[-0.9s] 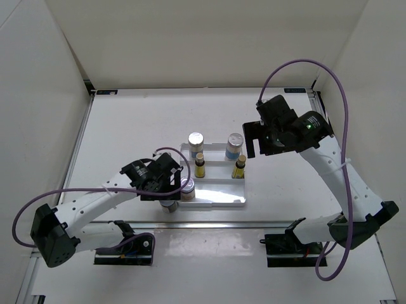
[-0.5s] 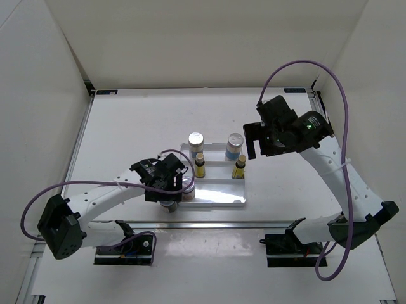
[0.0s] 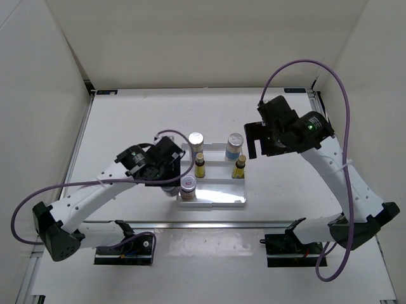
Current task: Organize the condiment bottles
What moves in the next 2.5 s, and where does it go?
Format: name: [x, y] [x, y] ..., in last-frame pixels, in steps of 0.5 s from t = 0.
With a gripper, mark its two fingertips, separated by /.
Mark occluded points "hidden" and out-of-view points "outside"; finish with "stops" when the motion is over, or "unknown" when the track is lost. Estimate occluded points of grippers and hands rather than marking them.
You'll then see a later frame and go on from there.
silver-lidded spice jar: [169, 186] [223, 158] [226, 178] [228, 189] [231, 191] [232, 190]
robot's left gripper: [160, 184]/[178, 184] [207, 149]/[225, 155] [222, 175]/[237, 184] [220, 184]/[234, 192] [221, 177]/[240, 189] [148, 129]/[175, 131]
robot's right gripper: [251, 154]/[277, 150] [256, 154]/[283, 150] [269, 152]/[298, 150] [273, 150]/[302, 149] [277, 144]/[307, 144] [258, 141]/[285, 135]

